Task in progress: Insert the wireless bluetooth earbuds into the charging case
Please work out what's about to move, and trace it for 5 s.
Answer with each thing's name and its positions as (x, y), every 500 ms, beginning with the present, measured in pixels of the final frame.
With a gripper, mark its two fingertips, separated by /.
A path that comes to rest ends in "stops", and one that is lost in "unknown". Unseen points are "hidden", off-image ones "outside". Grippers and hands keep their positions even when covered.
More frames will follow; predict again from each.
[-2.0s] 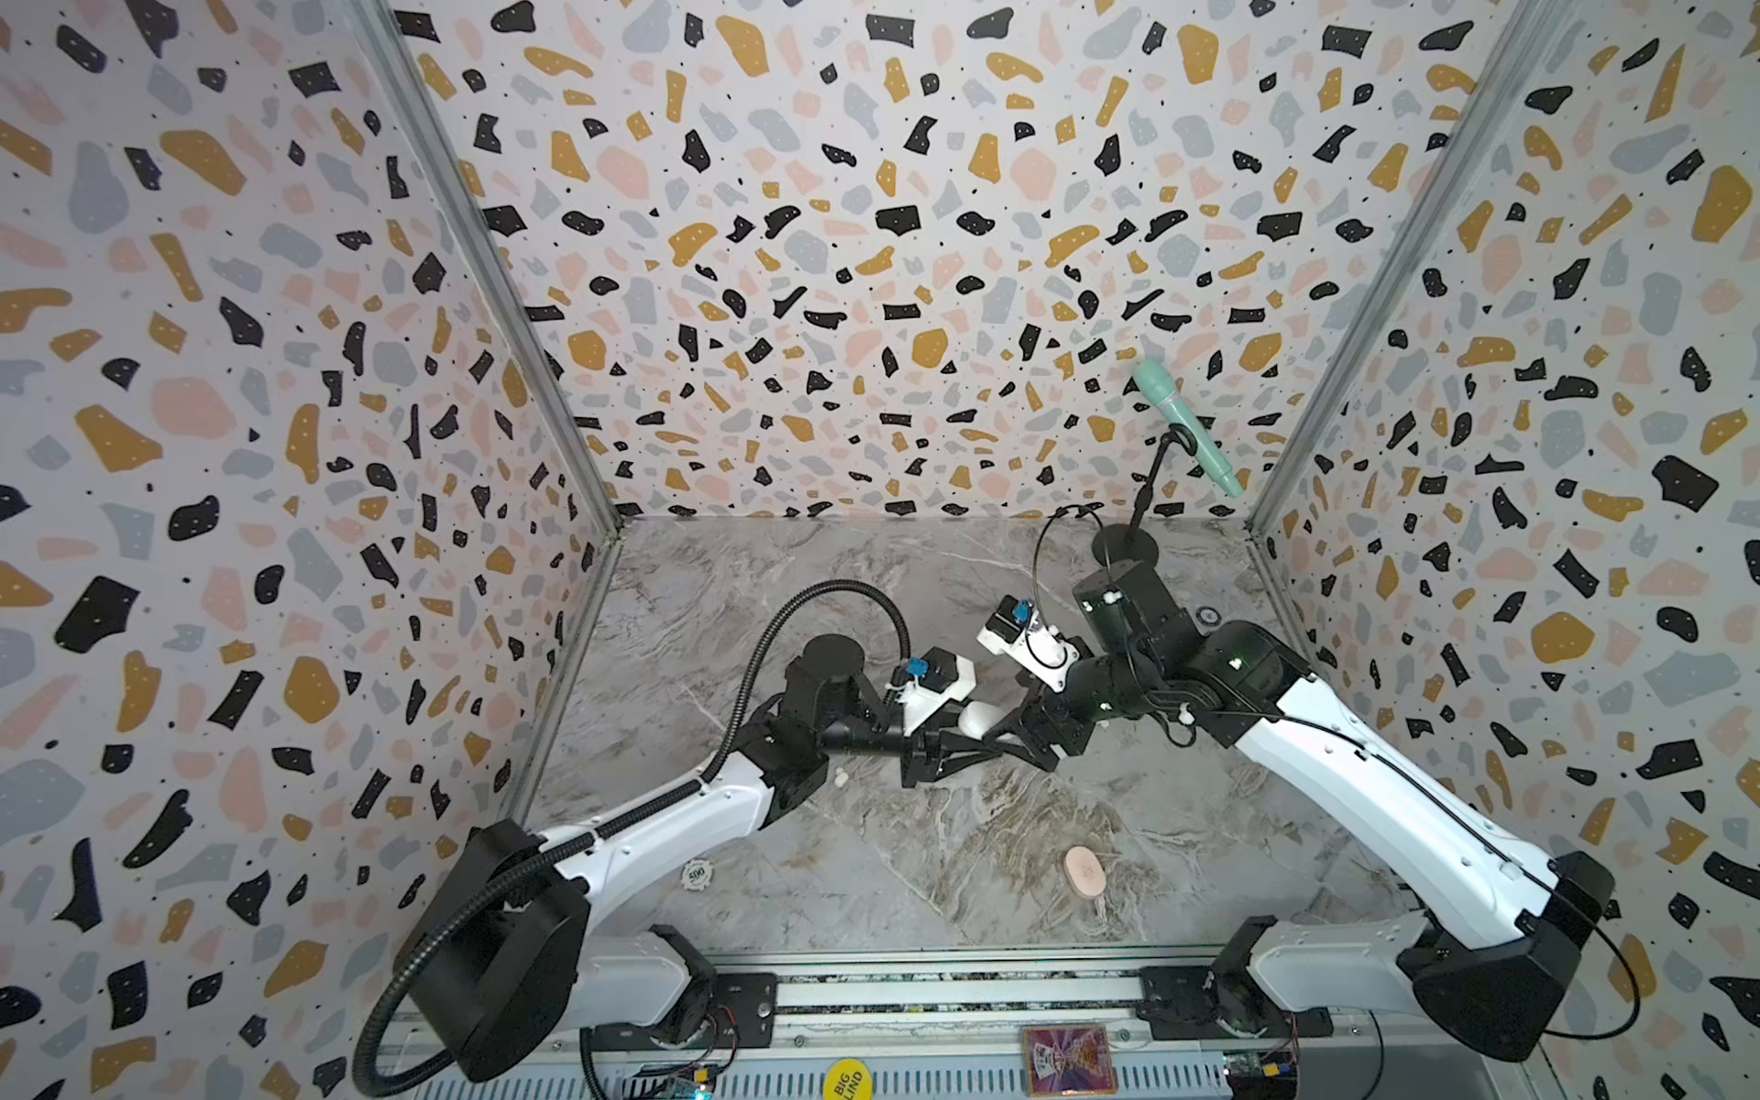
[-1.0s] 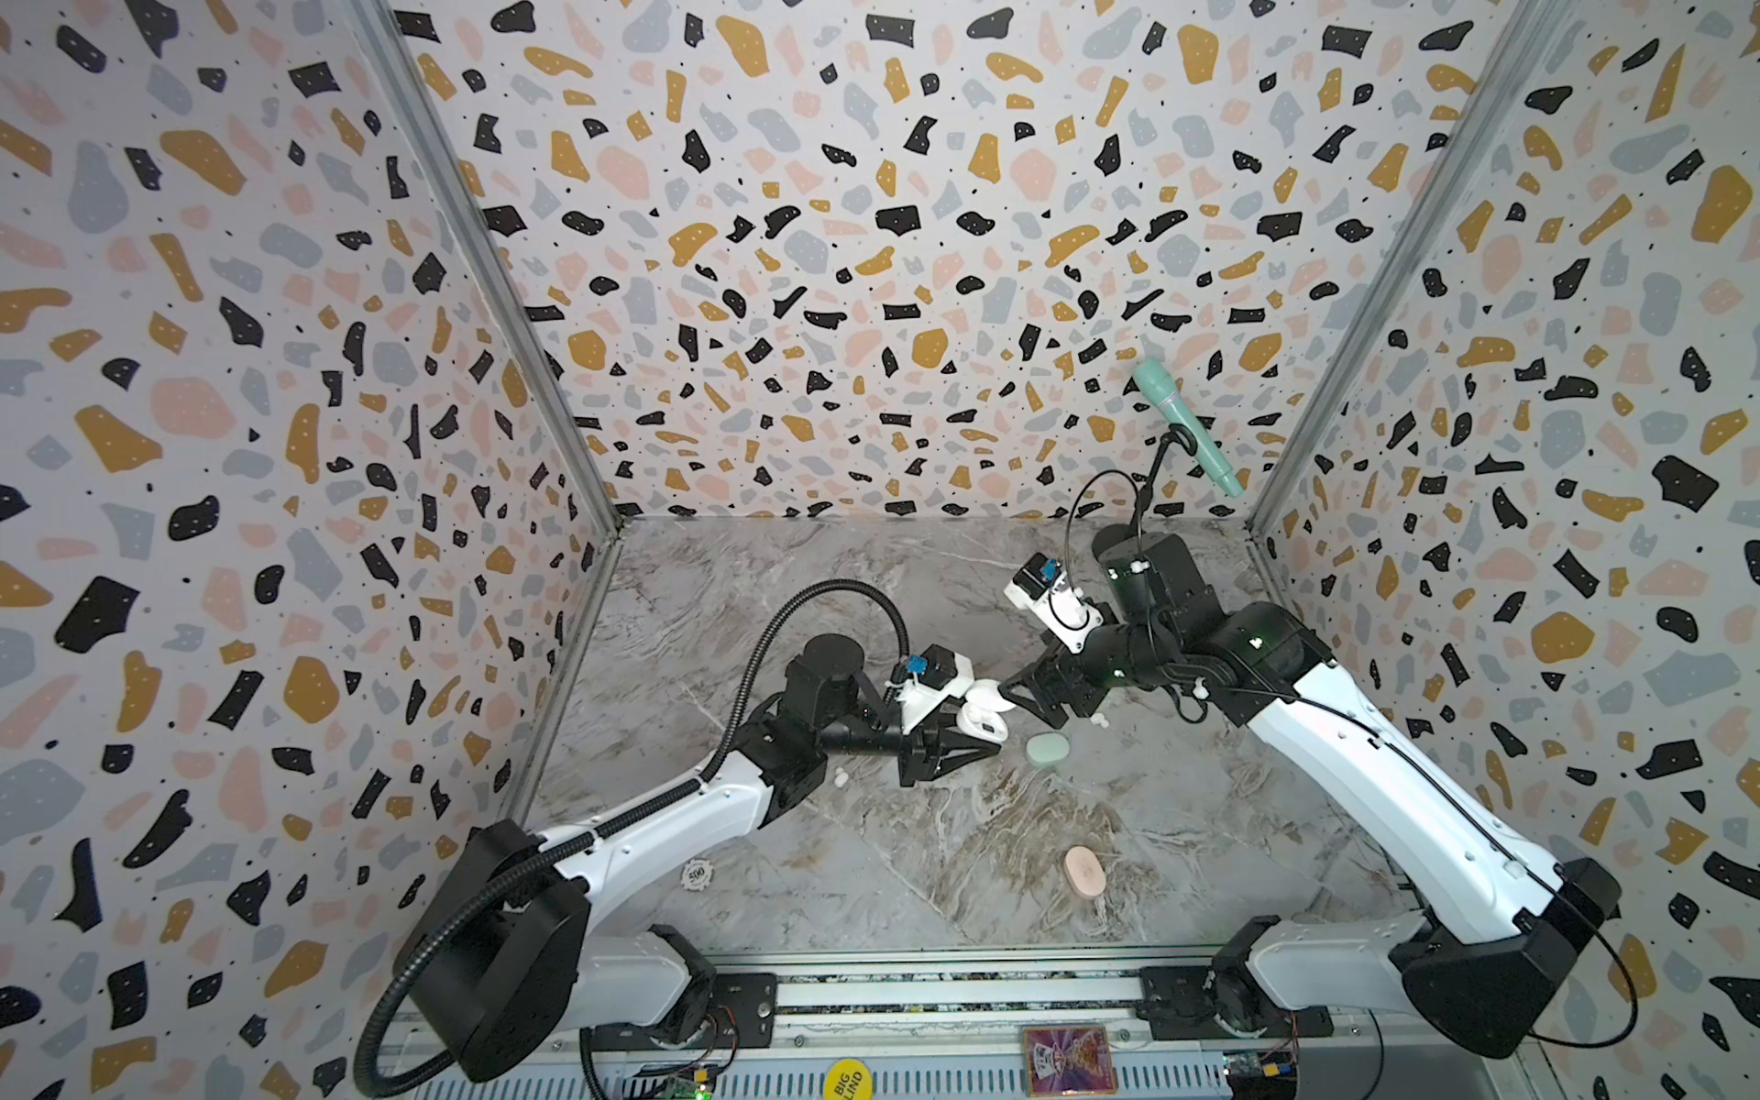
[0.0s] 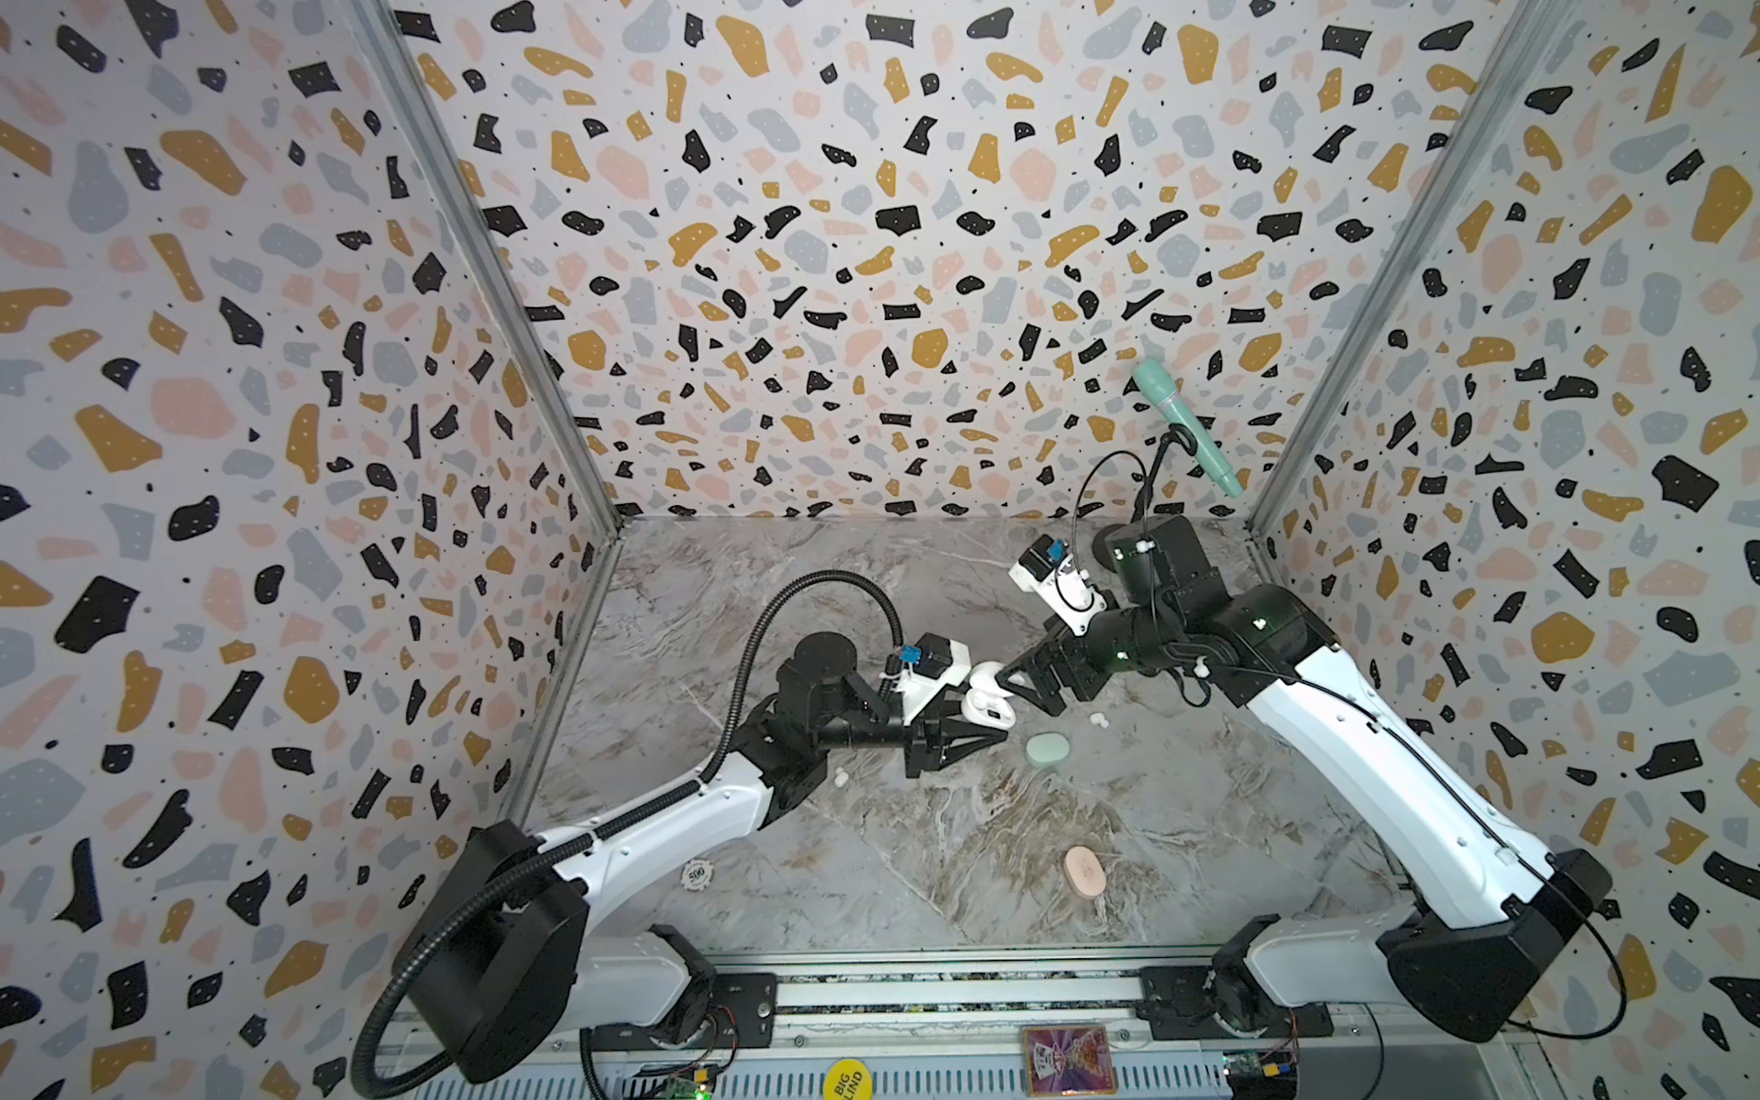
white charging case: (987, 698) (987, 688) (979, 675) (972, 667) (971, 665) (971, 665) (971, 665) (971, 665) (971, 663) (969, 663) (957, 655)
robot's left gripper: (1000, 705)/(1005, 735) (995, 696)/(1002, 725) (987, 680)/(995, 709) (981, 674)/(989, 703) (981, 673)/(990, 701) (981, 673)/(990, 701) (981, 673)/(990, 701) (981, 673)/(990, 701) (979, 672)/(988, 700) (979, 671)/(987, 699) (961, 662)/(971, 688)
robot's right gripper: (1000, 681)/(1045, 633) (1039, 639)/(1086, 606) (1078, 677)/(1130, 687) (1071, 693)/(1116, 705) (1061, 699)/(1103, 712) (1036, 706)/(1075, 719) (1041, 700)/(1082, 712) (1031, 728)/(1071, 742) (988, 696)/(1024, 708) (997, 688)/(1033, 698) (987, 703)/(1029, 702)

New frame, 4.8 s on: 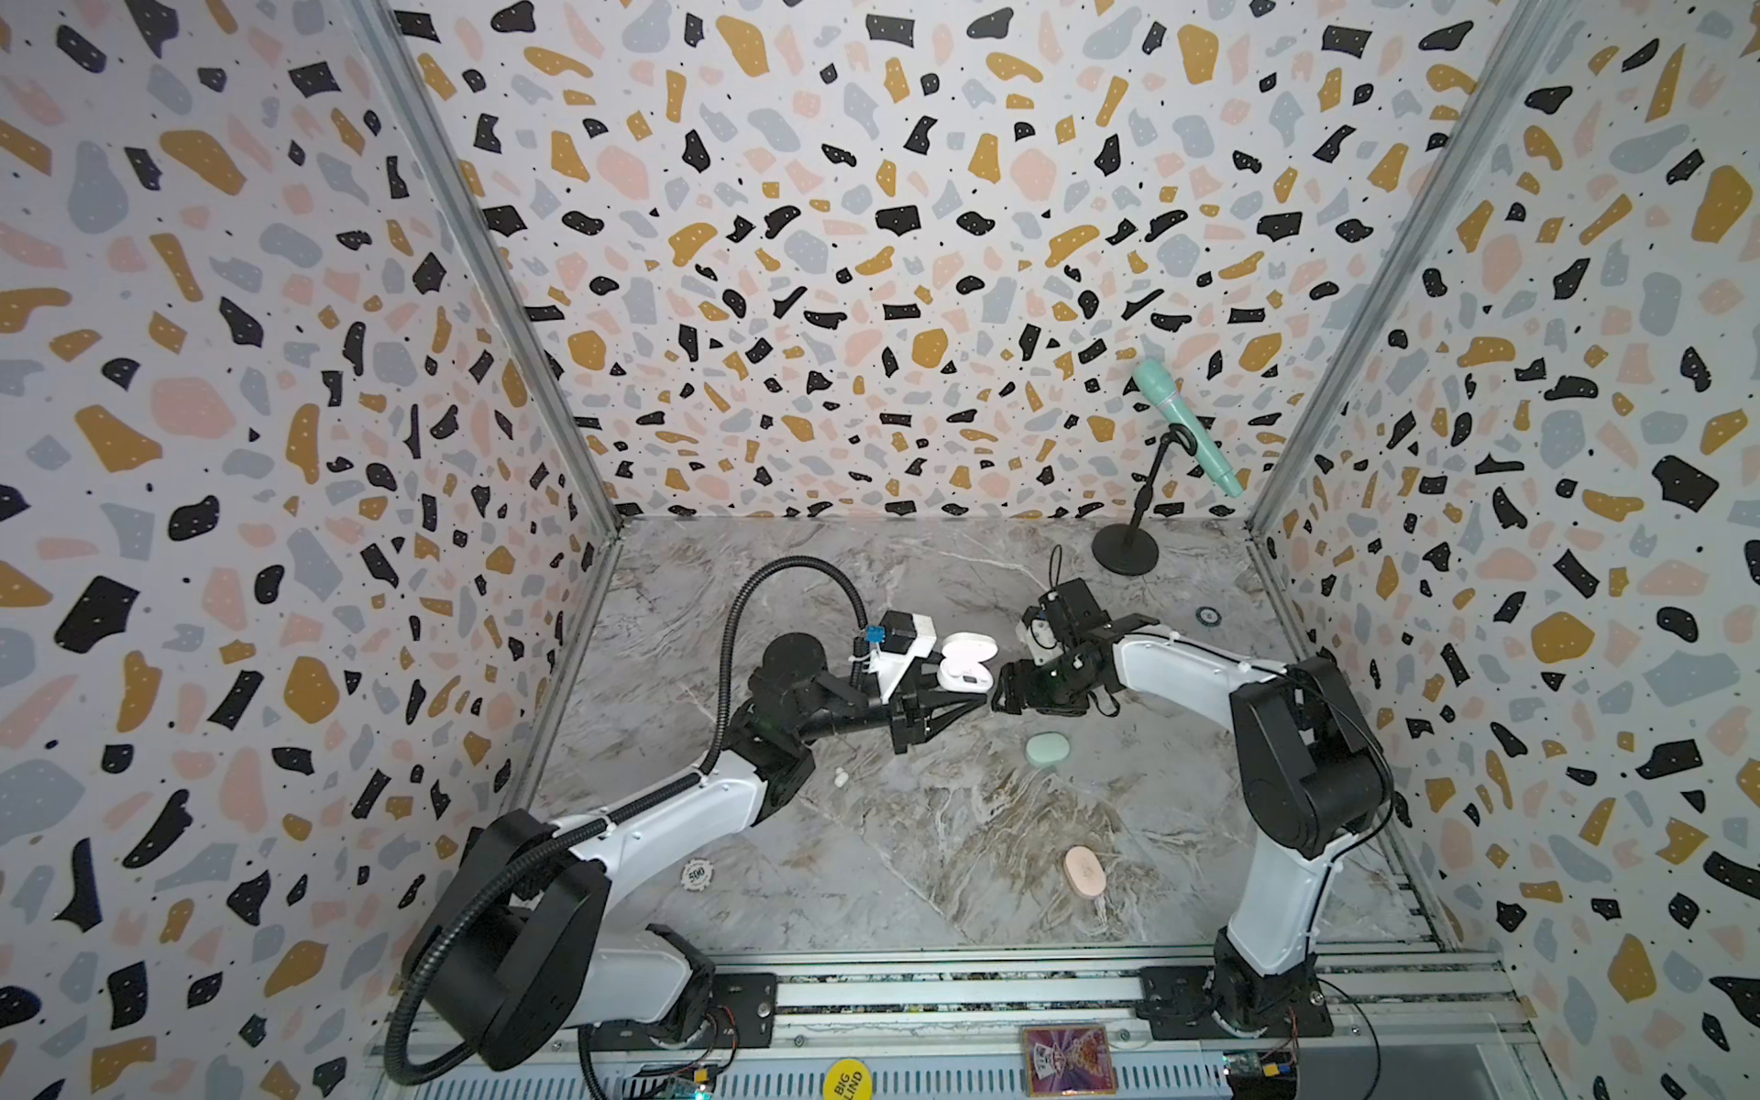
robot's right gripper: (993, 702)/(1032, 705) (986, 704)/(1030, 696) (1008, 701)/(1053, 692) (1032, 703)/(1078, 694) (1032, 691)/(1078, 694) (992, 693)/(1030, 704) (983, 683)/(1016, 693) (995, 686)/(1024, 690) (995, 691)/(1020, 694) (1002, 695)/(1016, 697) (1005, 701)/(1020, 703)

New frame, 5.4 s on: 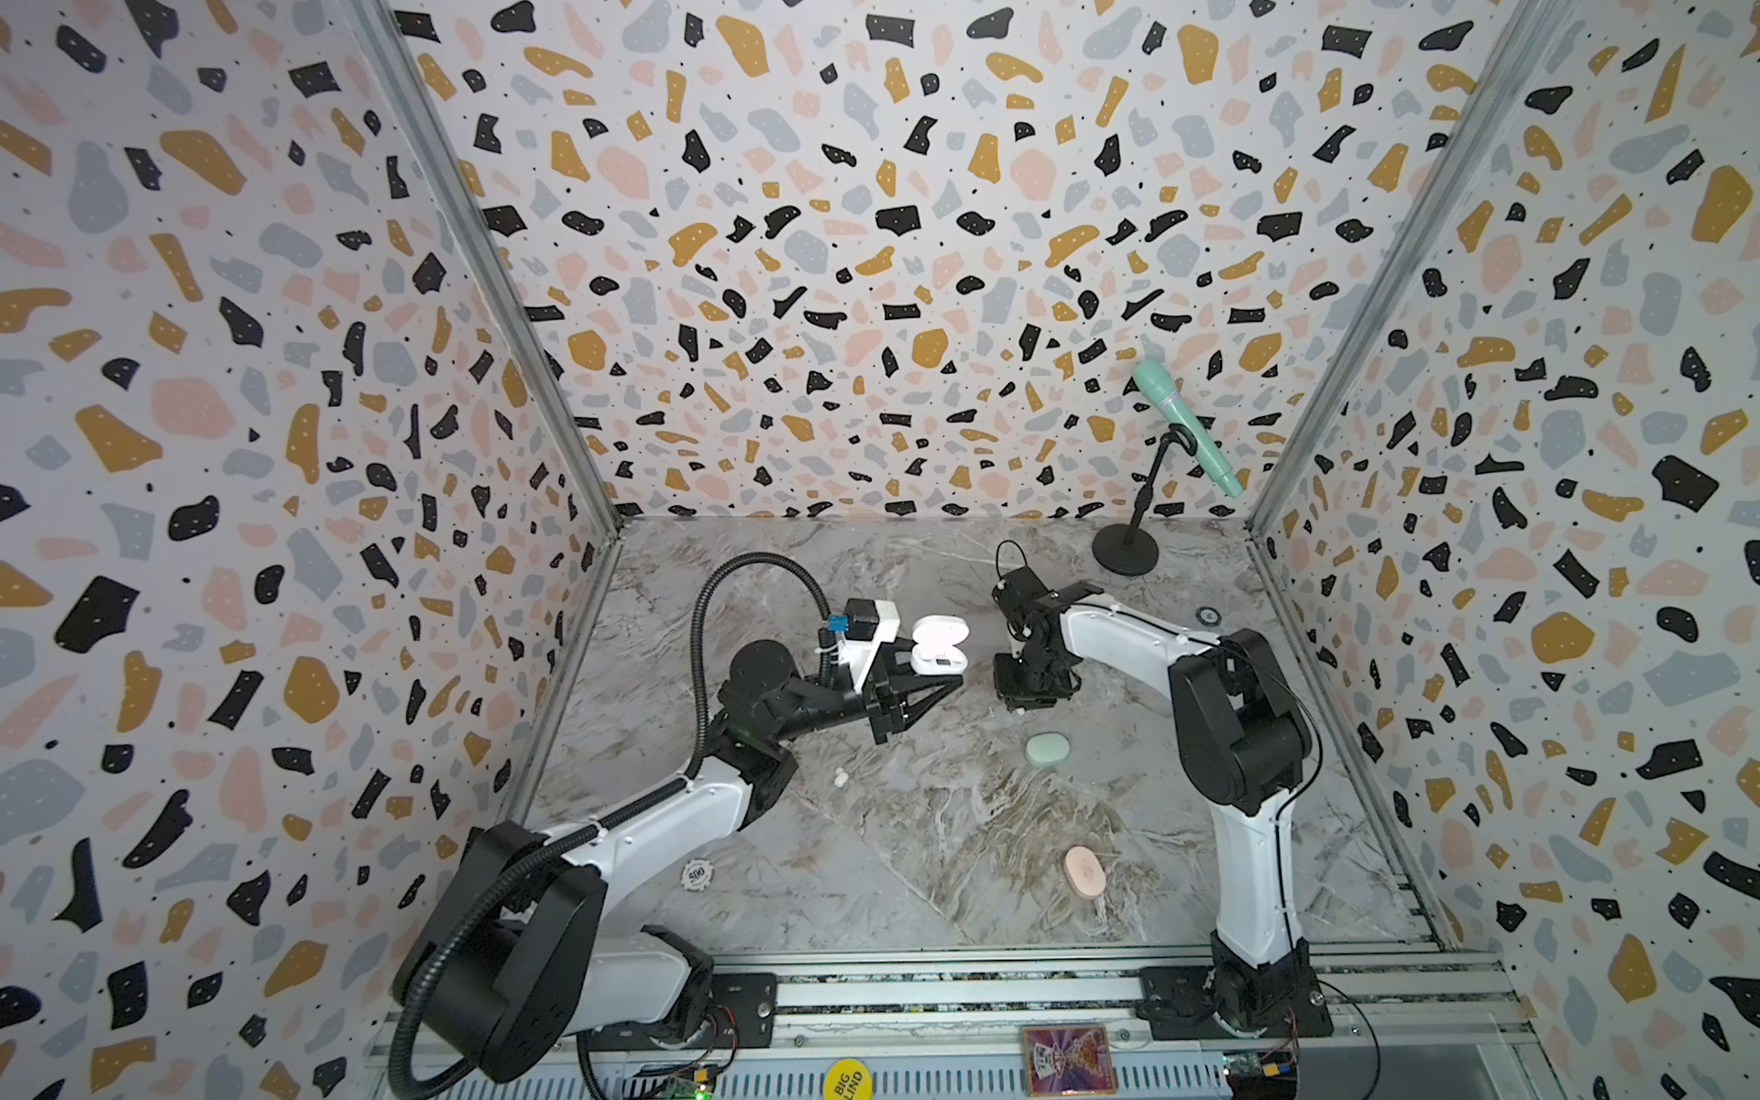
white charging case: (941, 643) (941, 643) (941, 643) (954, 648) (970, 649) (982, 652) (991, 656) (994, 660) (995, 660) (994, 658) (972, 644)
white earbud: hidden hidden hidden (1034, 630) (1032, 645) (1019, 658) (1009, 665) hidden hidden hidden hidden
robot's left gripper: (950, 651)/(959, 677) (949, 651)/(959, 677) (950, 651)/(960, 677) (961, 658)/(971, 684) (986, 657)/(993, 683) (1000, 665)/(1004, 692) stops
robot's right gripper: (1006, 704)/(1019, 704) (1006, 701)/(1016, 701) (1005, 689)/(1014, 689) (1030, 634)/(1037, 633) (1034, 660)/(1035, 656) (1017, 686)/(1017, 680) (1013, 682)/(1013, 675) (1008, 680)/(1009, 673) (1008, 687)/(1009, 676) (1003, 686)/(1007, 666) (997, 681)/(1006, 649)

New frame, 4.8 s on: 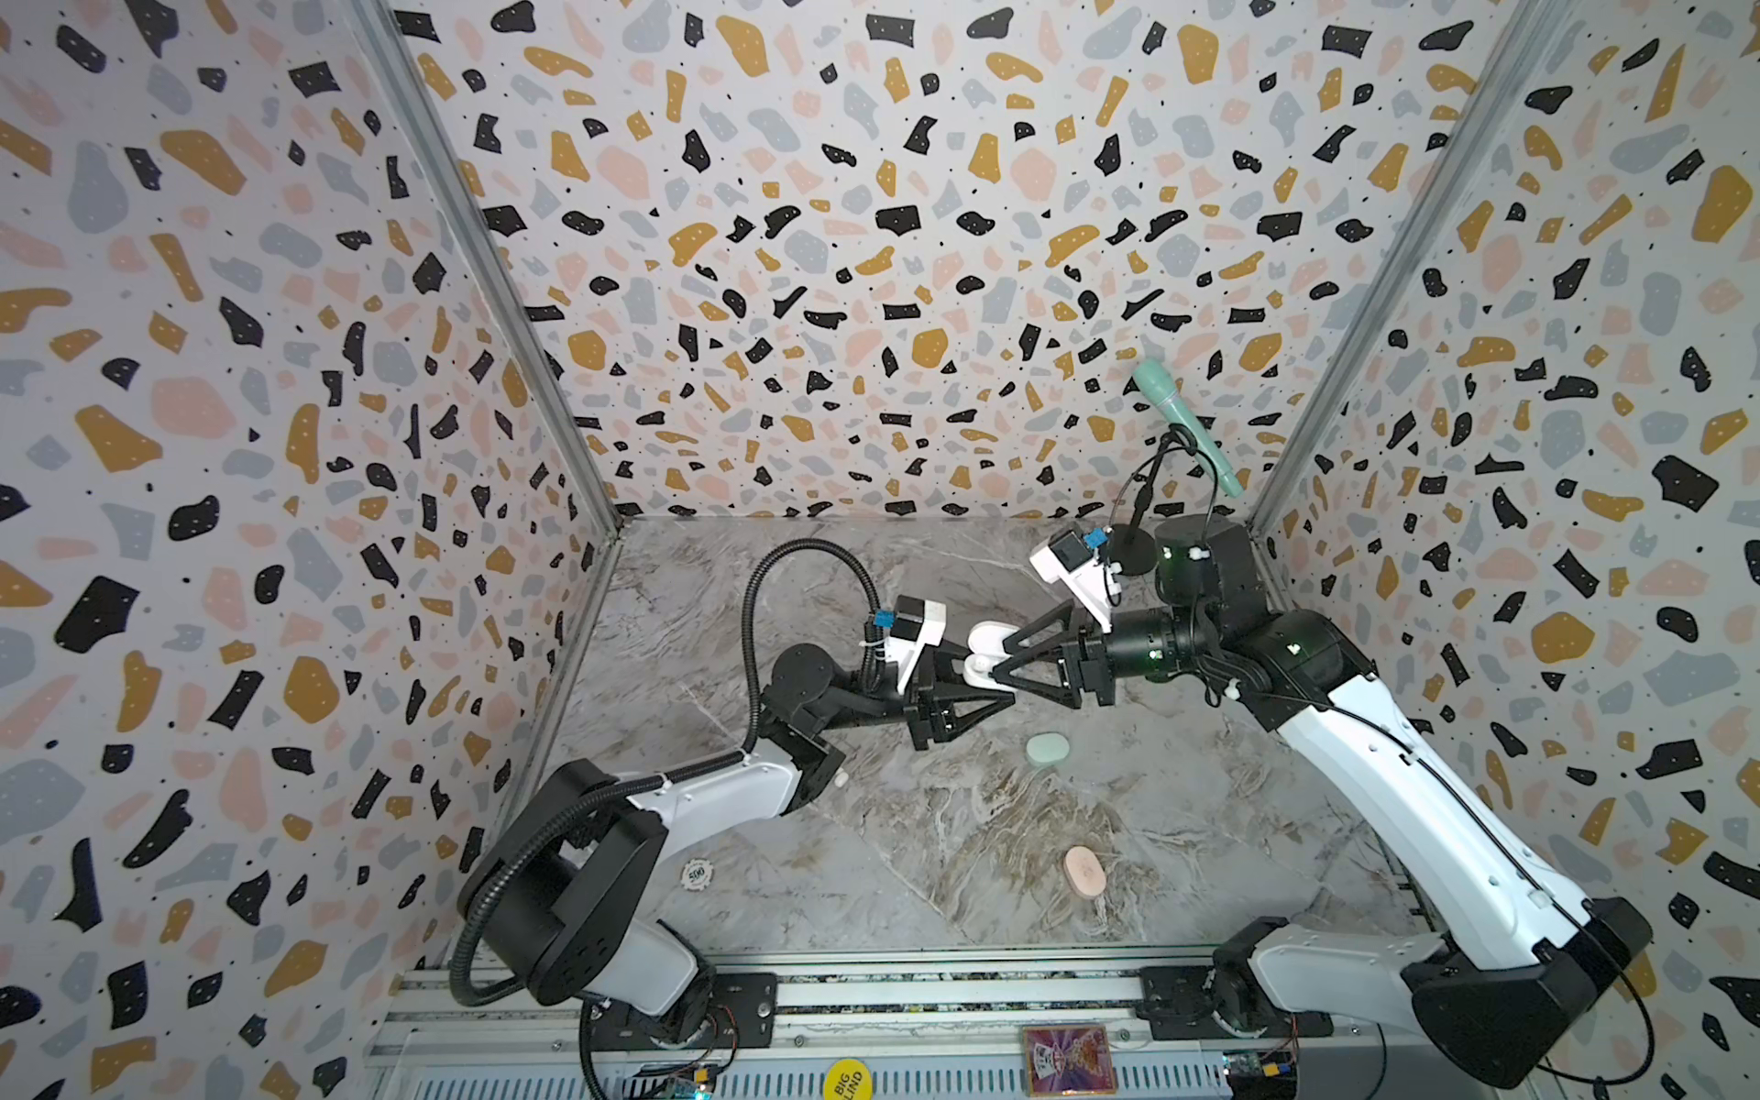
white charging case: (993, 654) (940, 628) (888, 602) (854, 576) (847, 566) stops
robot's left gripper: (1012, 671)/(1014, 699) (953, 634)/(961, 658) (895, 608)/(909, 630) (859, 579)/(876, 599) stops
robot's right gripper: (1000, 680)/(1008, 654) (989, 738)/(996, 697) (911, 824)/(936, 793) (838, 795)/(875, 766) (832, 784)/(866, 753) (835, 780)/(869, 748) (863, 756)/(897, 726) (877, 749)/(912, 730) (839, 758)/(876, 756) (831, 756)/(862, 757) (822, 752)/(849, 751)

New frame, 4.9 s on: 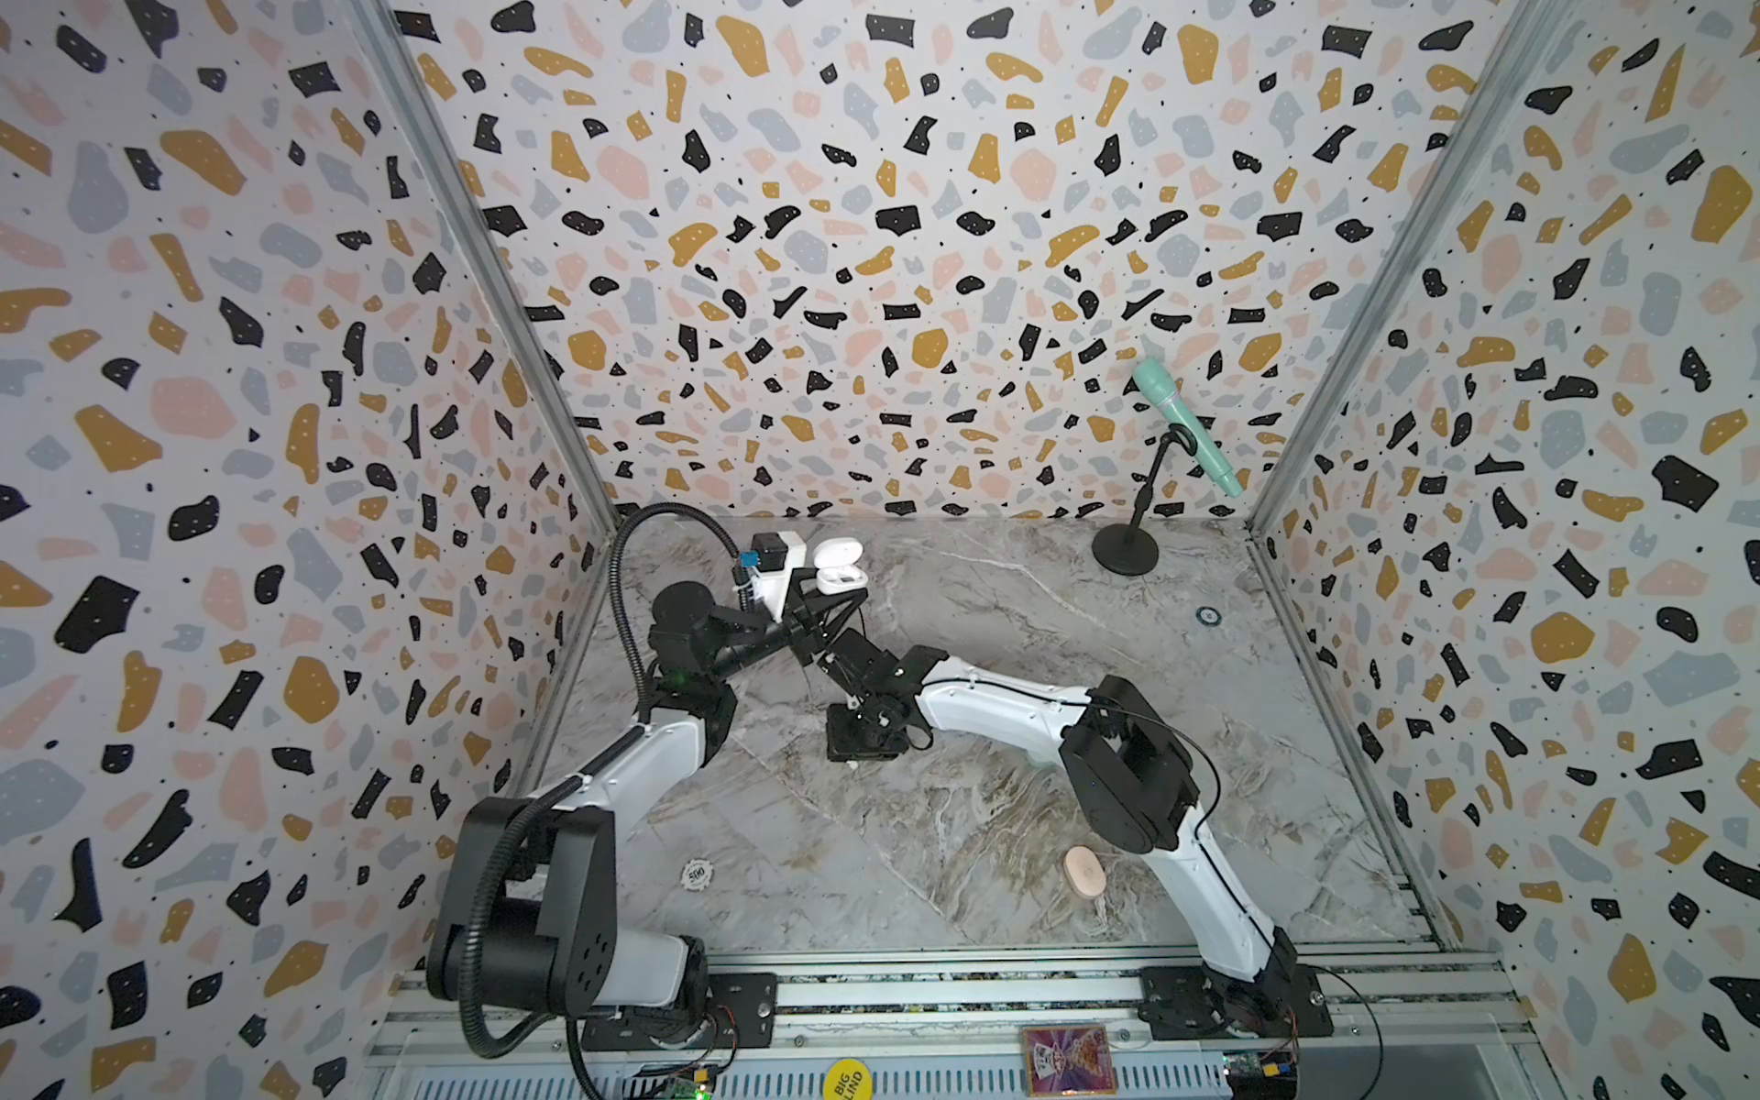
white charging case: (839, 564) (836, 561) (836, 561) (836, 561) (836, 558) (869, 569) (918, 599) (951, 620) stops
white earbud: (853, 770) (853, 770) hidden hidden hidden hidden (982, 652) hidden hidden hidden hidden
robot's left gripper: (850, 574)/(865, 593) (847, 572)/(863, 590) (847, 571)/(863, 590) (847, 571)/(863, 590) (847, 569)/(863, 587) (879, 577)/(894, 597) (929, 607)/(942, 629) (969, 627)/(981, 654) stops
robot's right gripper: (826, 752)/(853, 752) (824, 755)/(845, 753) (831, 763)/(847, 759) (837, 764)/(847, 761) (852, 771)/(860, 768) (901, 747)/(909, 745) (972, 663)/(979, 664) (969, 618)/(974, 620) (958, 616)/(963, 617) (954, 624)/(958, 625) (946, 624)/(950, 625)

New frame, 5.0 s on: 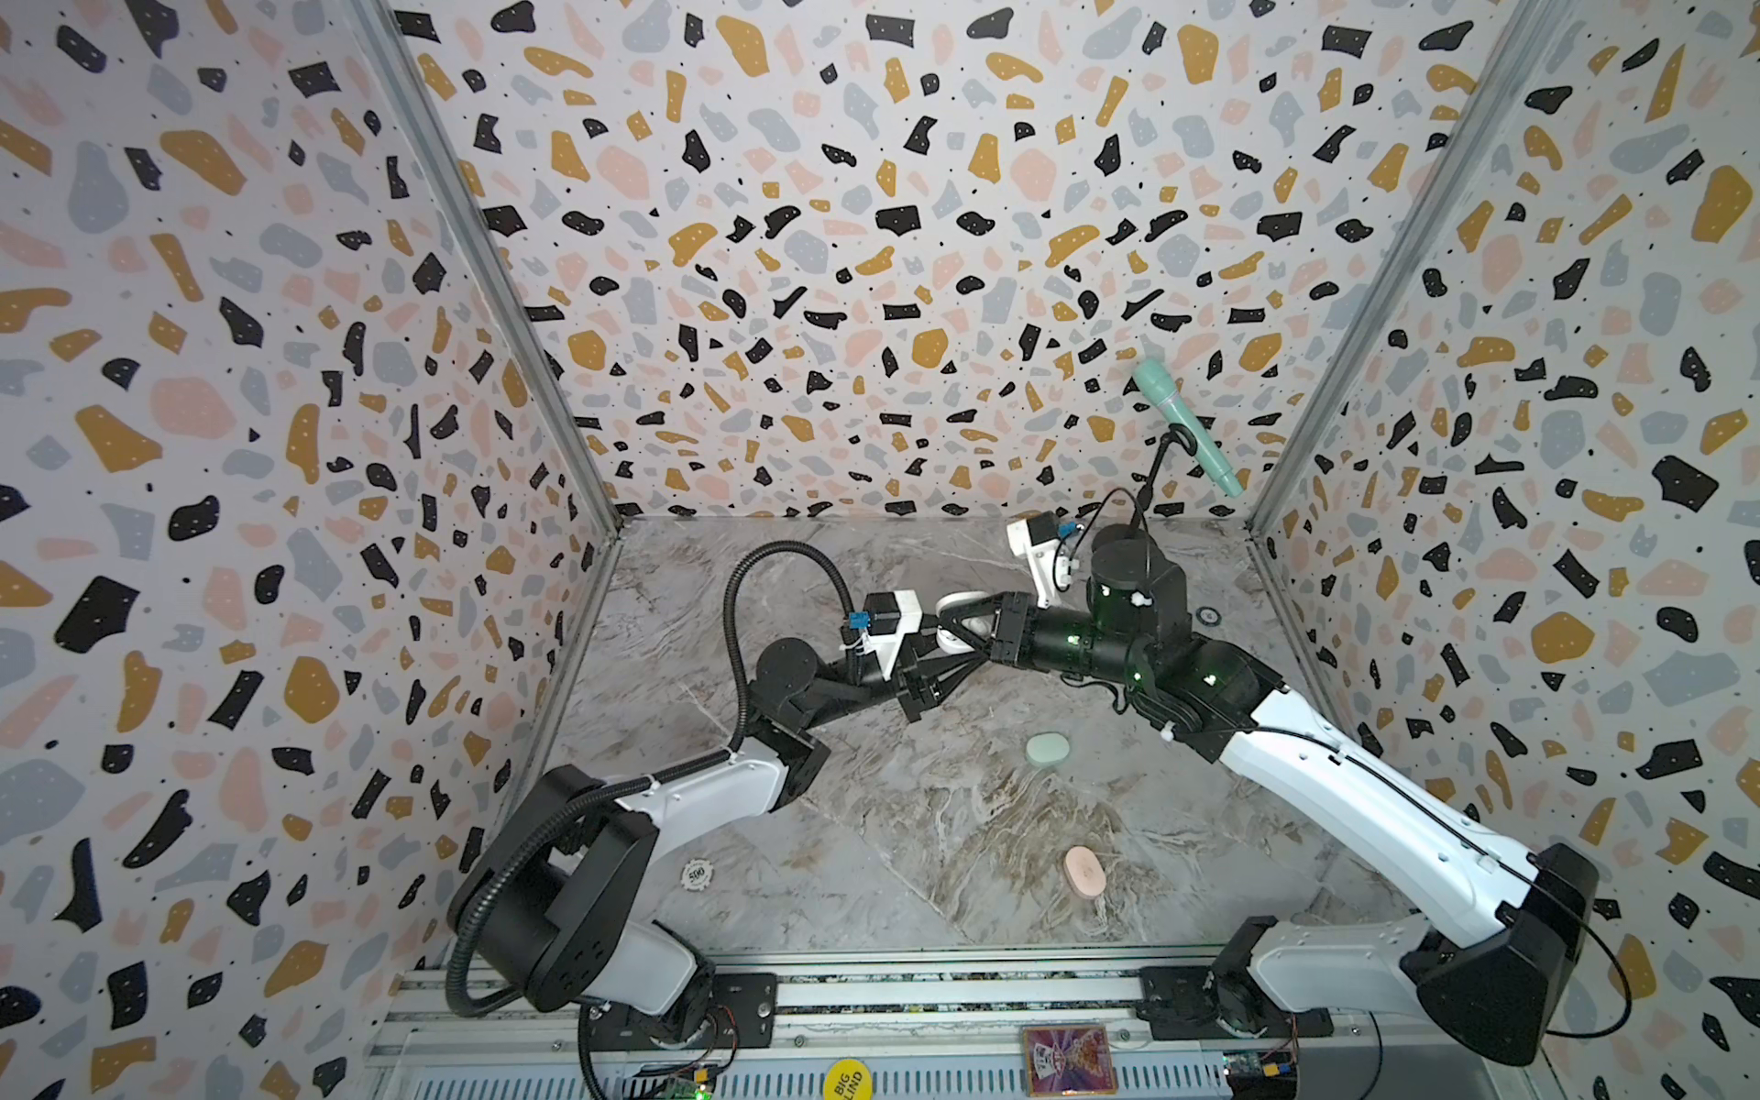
white charging case: (963, 624) (963, 627) (963, 627) (965, 627) (965, 636) (965, 643) hidden hidden hidden hidden (1042, 825)
robot's left gripper: (977, 623)/(989, 651) (976, 627)/(989, 655) (976, 626)/(989, 654) (978, 630)/(990, 658) (980, 630)/(991, 658) (981, 633)/(992, 661) (981, 634)/(992, 661) (955, 642)/(986, 705) (895, 677)/(945, 719) (859, 683)/(918, 710) (799, 653)/(866, 672)
robot's right gripper: (946, 624)/(950, 625) (950, 628)/(962, 631) (973, 617)/(991, 623) (968, 556)/(994, 559) (974, 618)/(996, 619) (963, 630)/(991, 631) (939, 649)/(981, 647) (979, 691)/(1020, 689) (1027, 806)/(1067, 801) (1015, 825)/(1054, 819) (1015, 770)/(1079, 760)

